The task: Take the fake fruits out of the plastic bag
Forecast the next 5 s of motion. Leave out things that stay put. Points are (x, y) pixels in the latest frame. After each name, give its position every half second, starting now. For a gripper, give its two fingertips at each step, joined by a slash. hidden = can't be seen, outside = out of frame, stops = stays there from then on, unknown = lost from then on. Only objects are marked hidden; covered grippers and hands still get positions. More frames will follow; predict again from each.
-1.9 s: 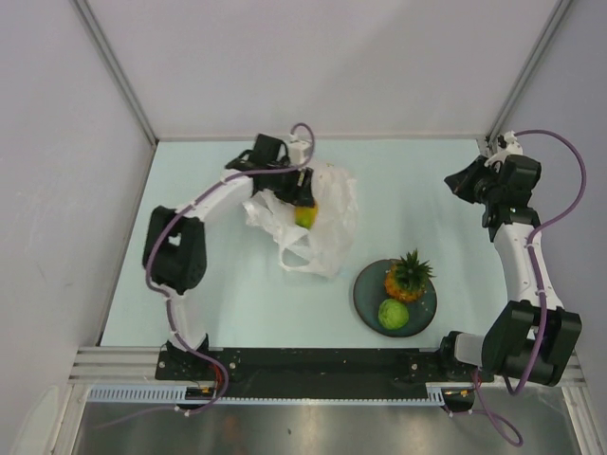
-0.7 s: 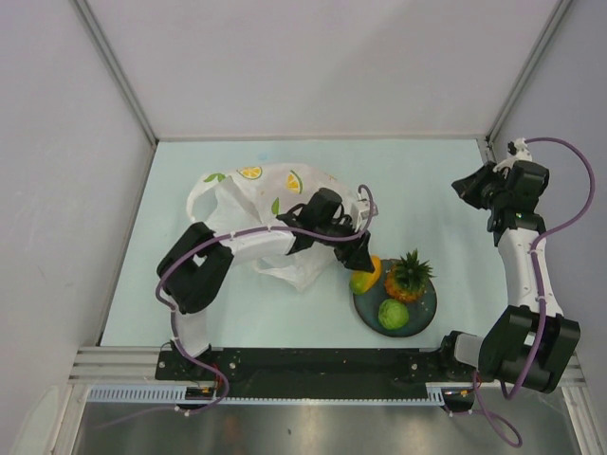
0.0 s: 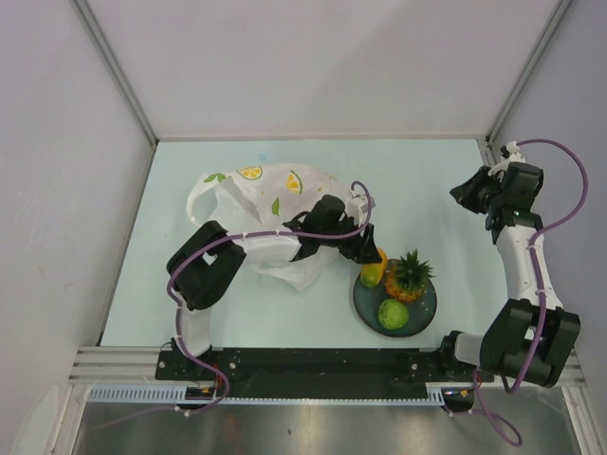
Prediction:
white plastic bag with citrus print: (272, 219) (272, 219) (272, 219) (272, 219) (273, 219) (276, 218) (285, 204) (292, 189) (288, 196) stops
yellow-green mango: (374, 268) (373, 277) (372, 284) stops
robot's left gripper: (371, 252)/(382, 260) (369, 259)/(382, 268) (343, 217)/(362, 229) (209, 168)/(238, 169) (190, 179)/(220, 174) (186, 177)/(216, 173) (226, 171)/(246, 179) (290, 196)/(297, 202) (272, 226)/(278, 228) (263, 204)/(287, 214) (267, 184)/(293, 194)
robot's right gripper: (453, 191)/(453, 191) (449, 192)/(449, 192) (429, 188)/(429, 188) (290, 216)/(292, 209) (263, 276)/(259, 257) (268, 275)/(267, 266) (278, 218)/(278, 218) (307, 202)/(307, 202) (338, 180)/(338, 180) (322, 196)/(322, 196) (322, 197)/(322, 197)

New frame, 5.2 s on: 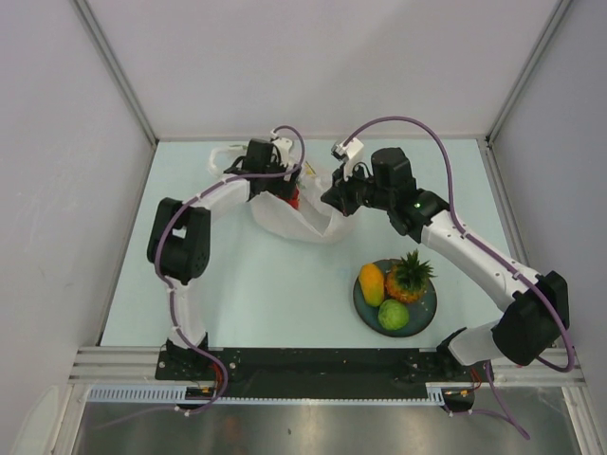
white plastic bag with citrus print: (289, 197) (291, 193) (293, 180) (291, 189) (287, 197) (280, 190) (277, 188) (284, 189) (294, 191) (294, 188) (289, 198)
red bell pepper: (289, 197) (291, 191) (292, 174) (284, 185) (278, 193) (283, 182) (282, 181) (285, 183) (289, 186) (291, 185) (293, 224)
robot's left gripper: (268, 182)/(294, 192) (279, 190)/(292, 196) (292, 156)/(304, 169) (275, 185)/(288, 197) (269, 191)/(280, 207) (279, 167)/(288, 179) (271, 170)/(281, 183) (278, 173)/(287, 194) (282, 176)/(290, 198) (283, 171)/(292, 192) (279, 167)/(294, 196)
robot's right gripper: (322, 197)/(322, 197) (323, 197)/(323, 197) (333, 189)/(333, 189) (340, 142)/(340, 142) (331, 147)/(331, 147) (326, 153)/(338, 146) (317, 153)/(333, 128) (294, 182)/(307, 164) (296, 177)/(305, 174) (297, 179)/(304, 177) (310, 175)/(310, 175)

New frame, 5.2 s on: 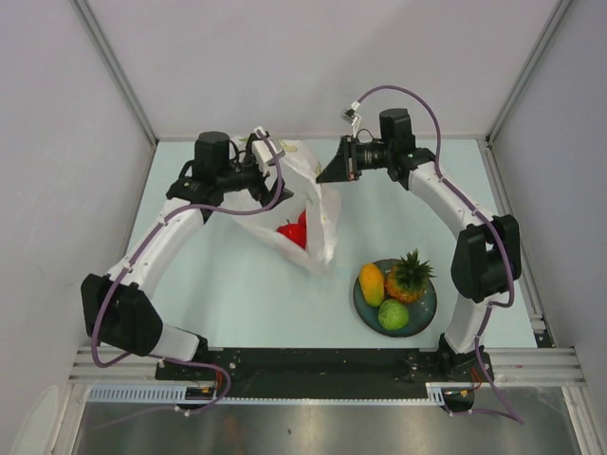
white plastic bag with citrus print: (287, 201) (271, 199) (267, 202) (267, 202) (265, 206) (265, 212) (266, 212) (266, 208) (266, 206) (269, 207) (280, 210)
red bell pepper: (293, 236) (288, 243) (287, 241) (289, 242) (288, 243) (288, 243) (288, 243) (289, 243) (289, 243) (294, 241) (311, 235)
robot's left gripper: (277, 164)/(293, 192) (274, 209)/(290, 231) (279, 221)/(299, 235) (282, 213)/(301, 229) (279, 215)/(299, 231) (279, 217)/(299, 231) (273, 218)/(295, 230) (278, 228)/(298, 238) (278, 226)/(299, 236) (276, 223)/(298, 234) (283, 224)/(303, 233)
robot's right gripper: (316, 180)/(316, 180) (310, 181)/(314, 176) (316, 186)/(322, 180) (315, 201)/(325, 190) (298, 227)/(309, 216) (304, 241)/(304, 241) (337, 218)/(337, 218) (345, 208)/(347, 206) (301, 225)/(321, 214) (323, 213)/(323, 213) (340, 205)/(340, 205)

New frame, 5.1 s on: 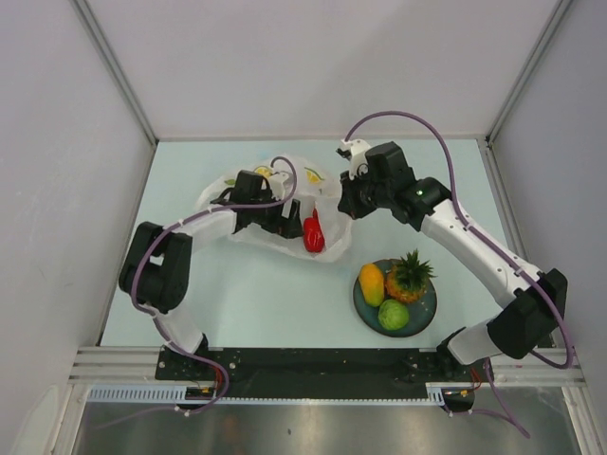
white plastic bag with citrus print: (281, 210) (289, 208) (298, 203) (299, 203) (292, 202) (289, 203) (286, 203) (285, 204) (286, 205) (287, 209) (286, 216)
yellow-green mango: (372, 284) (372, 284) (372, 284) (372, 284) (372, 284) (372, 284) (372, 284) (366, 285) (344, 292) (313, 309) (286, 336)
red bell pepper: (313, 234) (315, 232) (320, 222) (312, 217) (319, 203) (321, 187) (398, 182) (452, 243) (424, 284) (424, 288) (415, 292)
small pineapple: (408, 279) (408, 279) (408, 279) (408, 279) (408, 279) (408, 279) (408, 279) (400, 280) (388, 282) (387, 285) (383, 290)
robot's left gripper: (284, 224)/(304, 233) (308, 223)/(327, 230) (316, 230)/(318, 230) (305, 212)/(307, 214) (310, 196)/(311, 199) (314, 177)/(314, 180) (302, 153)/(312, 164) (293, 155)/(308, 164) (285, 162)/(302, 173) (279, 206)/(298, 213) (287, 201)/(304, 214)
robot's right gripper: (340, 207)/(340, 207) (343, 211)/(343, 211) (362, 198)/(362, 198) (346, 200)/(373, 189) (324, 191)/(340, 176) (320, 189)/(331, 179) (426, 150)/(441, 146) (434, 261)/(446, 247) (424, 290)/(430, 272) (421, 298)/(426, 283) (418, 298)/(427, 280)

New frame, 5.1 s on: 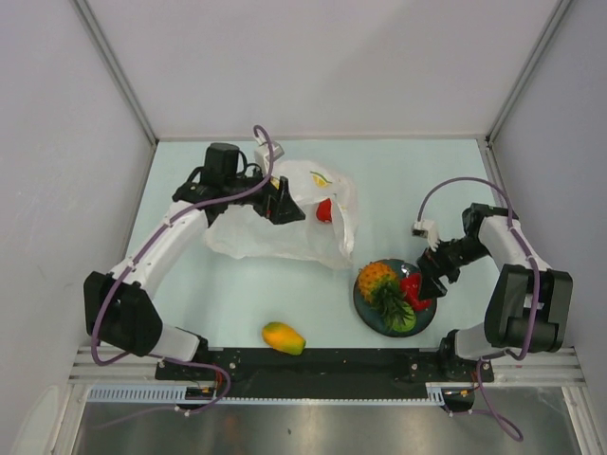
yellow-green mango: (284, 338) (282, 338) (283, 338) (282, 341) (282, 341) (282, 341) (282, 341) (282, 341) (282, 341) (277, 326) (292, 234)
red bell pepper: (414, 292) (415, 292) (415, 290) (411, 275) (406, 251) (406, 249) (406, 249) (406, 249) (406, 249) (406, 249) hidden
small pineapple: (382, 291) (382, 293) (382, 291) (380, 274) (376, 244) stops
round green fruit: (400, 317) (400, 317) (401, 315) (396, 297) (388, 269) (389, 267) hidden hidden hidden hidden (389, 267)
dark round plate: (395, 298) (395, 298) (395, 296) (392, 280) (389, 253) stops
robot's left gripper: (289, 202)/(305, 216) (327, 195)/(331, 223) (330, 195)/(337, 223) (325, 191)/(335, 221) (318, 178)/(332, 208) (245, 138)/(273, 157) (202, 153)/(235, 165) (180, 177)/(216, 185) (181, 180)/(217, 189) (190, 182)/(224, 190) (190, 160)/(223, 169)
robot's right gripper: (419, 297)/(428, 279) (426, 278)/(433, 273) (423, 281)/(426, 280) (419, 265)/(419, 265) (416, 237)/(419, 240) (428, 197)/(447, 191) (271, 277)/(269, 237) (279, 337)/(275, 306) (274, 345)/(271, 318) (273, 339)/(272, 327) (250, 223)/(251, 213)

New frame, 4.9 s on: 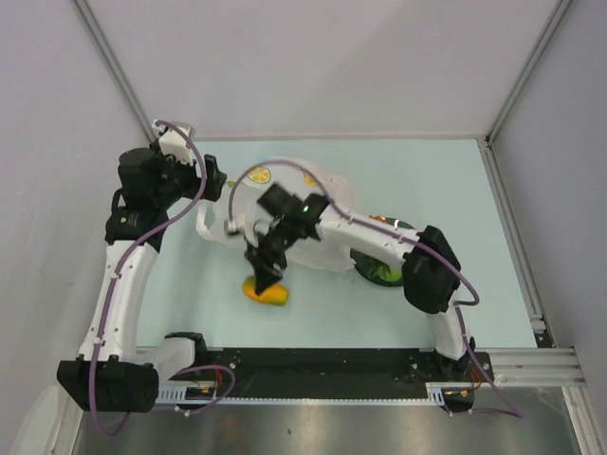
white plastic bag with citrus print: (281, 212) (281, 212) (281, 212) (281, 212) (281, 213) (283, 215) (283, 215) (282, 215) (272, 215) (263, 215) (260, 216)
yellow-green mango: (266, 291) (354, 144) (424, 191) (427, 225) (424, 231) (422, 232) (416, 234) (415, 234) hidden hidden (415, 234)
small red fruit: hidden (324, 212) (324, 212) (324, 212) (324, 212) hidden hidden hidden hidden hidden (271, 218)
robot's left gripper: (191, 166)/(224, 174) (197, 166)/(228, 175) (200, 159)/(231, 170) (209, 162)/(237, 172) (210, 162)/(238, 172) (210, 162)/(238, 172) (210, 162)/(239, 172) (192, 170)/(223, 186) (196, 200)/(219, 209) (200, 184)/(200, 184) (216, 195)/(216, 195)
robot's right gripper: (257, 290)/(256, 279) (368, 119)/(375, 112) (418, 186)/(429, 183) (421, 216)/(434, 214) (413, 222)/(425, 219) (412, 224)/(429, 221) (407, 224)/(427, 222) (399, 195)/(421, 188) (299, 212)/(308, 192) (272, 219)/(279, 208) (308, 184)/(320, 173)

